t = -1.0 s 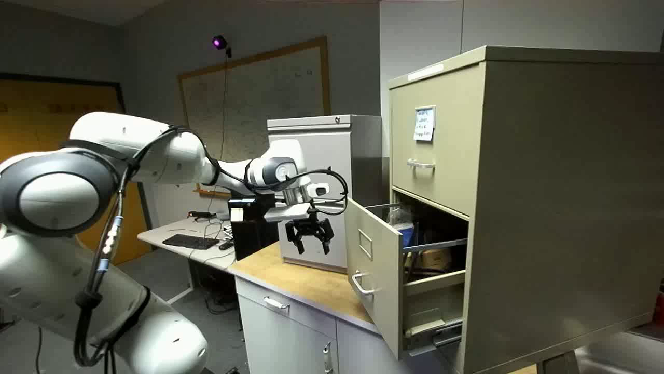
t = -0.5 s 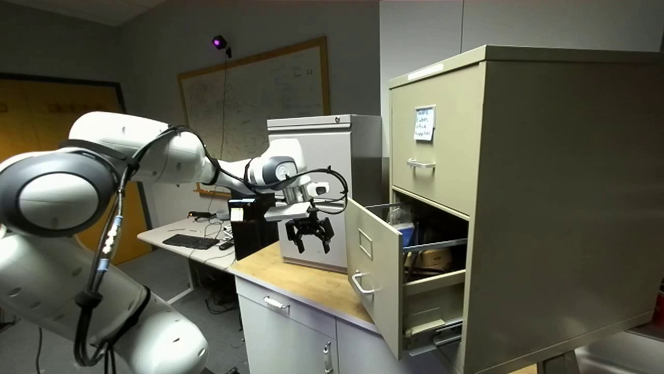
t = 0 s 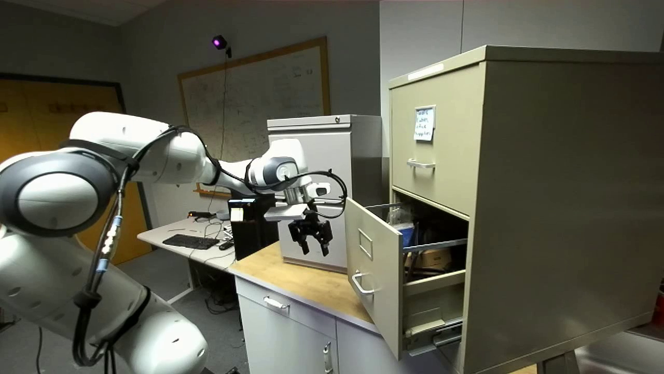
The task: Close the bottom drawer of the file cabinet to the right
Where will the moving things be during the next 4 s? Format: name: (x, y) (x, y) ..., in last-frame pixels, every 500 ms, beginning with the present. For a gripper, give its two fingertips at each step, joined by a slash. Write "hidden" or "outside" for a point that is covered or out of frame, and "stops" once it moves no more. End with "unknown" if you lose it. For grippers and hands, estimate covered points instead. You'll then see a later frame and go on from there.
beige file cabinet drawer: (402, 277) (402, 277) (402, 277) (402, 277) (409, 273) (419, 268) (426, 264) stops
gripper: (328, 256)/(308, 254) (335, 257)/(330, 255) (355, 250)/(355, 250) (357, 245)/(357, 245) (370, 242)/(370, 242) (392, 238)/(392, 238) (402, 236)/(402, 236) stops

